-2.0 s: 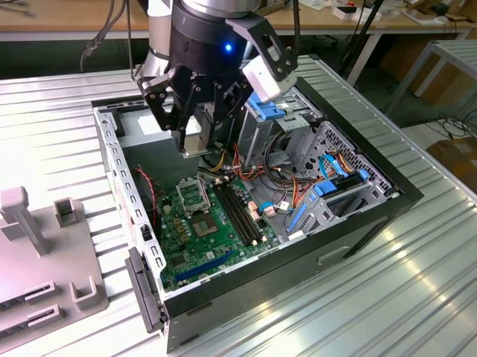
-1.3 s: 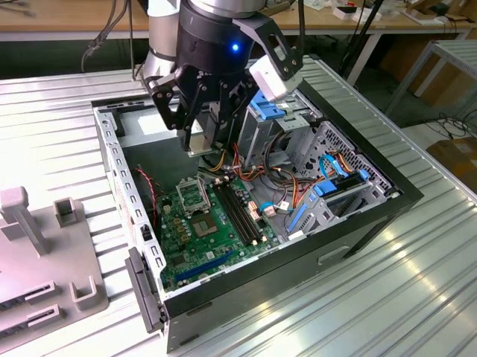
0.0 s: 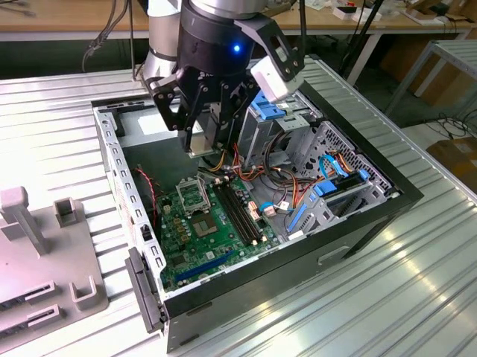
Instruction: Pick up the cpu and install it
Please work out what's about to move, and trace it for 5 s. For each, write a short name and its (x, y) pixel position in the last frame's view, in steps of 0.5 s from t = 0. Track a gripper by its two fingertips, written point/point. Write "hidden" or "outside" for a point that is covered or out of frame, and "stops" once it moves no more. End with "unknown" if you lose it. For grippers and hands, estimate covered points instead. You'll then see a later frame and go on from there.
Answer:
square silver CPU chip: (200, 147) (205, 149) (209, 151) (211, 152) (212, 152) (212, 152) (212, 153) (212, 154) (211, 157) (211, 159) (210, 161)
gripper: (209, 142)/(186, 147) (213, 145)/(190, 150) (217, 146)/(195, 151) (220, 146)/(197, 151) (220, 147)/(198, 152) (220, 147)/(198, 152) (220, 148)/(197, 153) (220, 150)/(197, 155) (219, 153)/(197, 159) (219, 156)/(197, 161) (218, 158)/(197, 163)

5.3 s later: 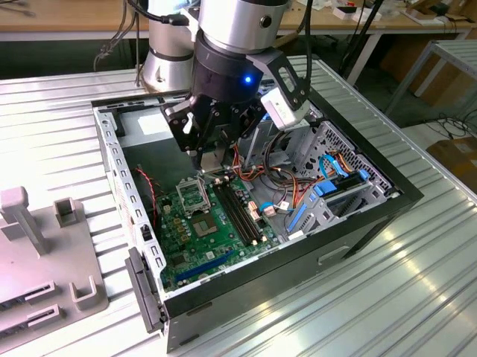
square silver CPU chip: (210, 162) (210, 165) (209, 167) (209, 168) (209, 168) (209, 169) (209, 170) (209, 171) (209, 173) stops
gripper: (218, 160)/(196, 165) (218, 162)/(196, 167) (217, 163)/(196, 169) (217, 164)/(196, 169) (217, 164)/(196, 170) (217, 165)/(196, 170) (217, 166)/(196, 171) (217, 167)/(195, 172) (216, 169)/(195, 174) stops

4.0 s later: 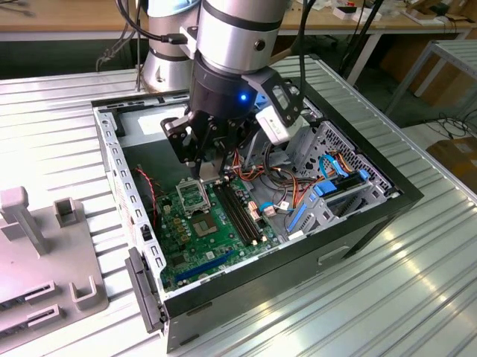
square silver CPU chip: (209, 173) (208, 174) (208, 175) (208, 177) (208, 178) (207, 179) (207, 180) stops
gripper: (216, 169)/(195, 174) (216, 170)/(195, 175) (216, 172)/(195, 177) (215, 174)/(195, 179) (215, 175)/(194, 181) (215, 176)/(194, 182) (215, 176)/(194, 182) (214, 177)/(194, 183) stops

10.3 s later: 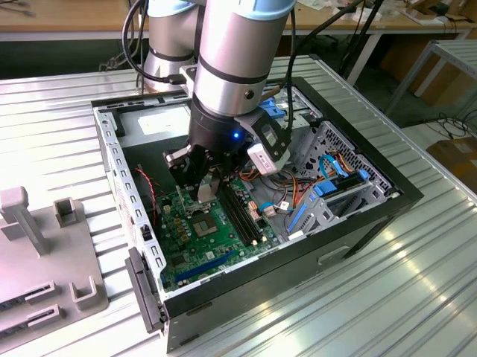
square silver CPU chip: (206, 193) (206, 194) (206, 194) (206, 197) (206, 200) (207, 204) (207, 208) (206, 211) stops
gripper: (213, 190)/(194, 195) (213, 190)/(194, 195) (213, 190)/(194, 196) (213, 193)/(194, 198) (214, 197)/(195, 202) (215, 200)/(197, 205) (214, 204)/(196, 209) (214, 208)/(196, 214) stops

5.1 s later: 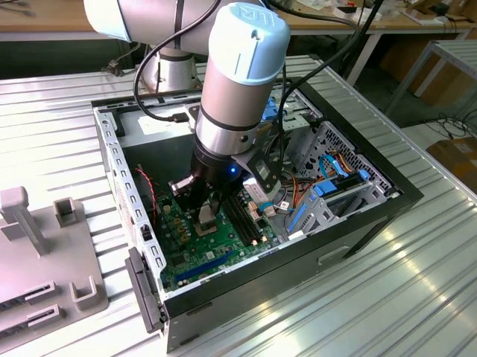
square silver CPU chip: (206, 214) (206, 219) (206, 223) stops
gripper: (213, 210)/(196, 216) (213, 211)/(196, 217) (213, 219)/(195, 225) stops

